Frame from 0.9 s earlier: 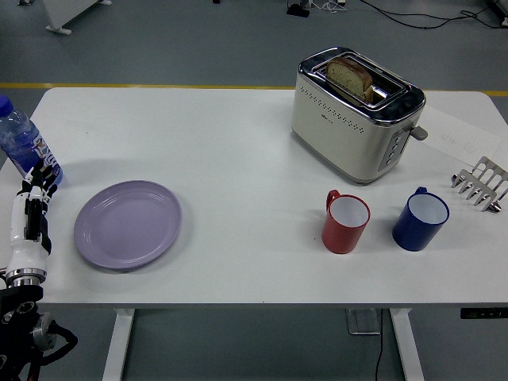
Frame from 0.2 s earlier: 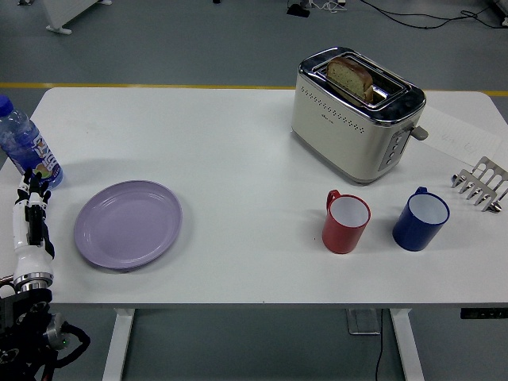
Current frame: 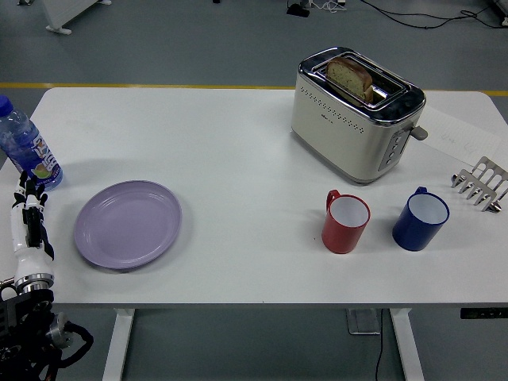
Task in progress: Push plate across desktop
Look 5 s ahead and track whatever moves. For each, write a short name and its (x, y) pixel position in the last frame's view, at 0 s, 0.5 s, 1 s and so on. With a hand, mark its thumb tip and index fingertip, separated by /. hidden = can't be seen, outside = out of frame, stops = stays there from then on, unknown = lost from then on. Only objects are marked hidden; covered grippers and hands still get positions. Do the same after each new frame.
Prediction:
purple plate: (128, 224) (128, 224) (129, 224) (136, 221) (148, 219) (164, 216) (182, 217) (190, 219) (209, 225) (229, 236) (244, 245)
black and white robot hand: (30, 182)/(25, 171) (44, 185)/(51, 174) (65, 186)/(74, 175) (77, 185)/(86, 175) (92, 181)/(102, 171) (110, 175)/(120, 166) (130, 176)/(142, 167) (139, 175)/(151, 167) (160, 178)/(172, 170) (181, 183)/(195, 175) (198, 188)/(213, 180)

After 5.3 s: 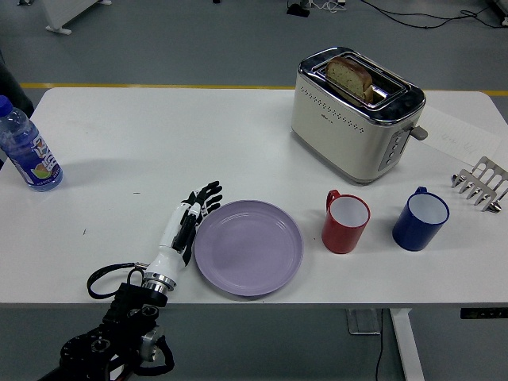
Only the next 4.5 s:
black and white robot hand: (203, 190)/(218, 182) (171, 162)/(186, 153) (114, 144)/(134, 135) (62, 164)/(90, 159) (34, 181)/(63, 175) (25, 189)/(53, 181) (19, 195)/(47, 188) stops

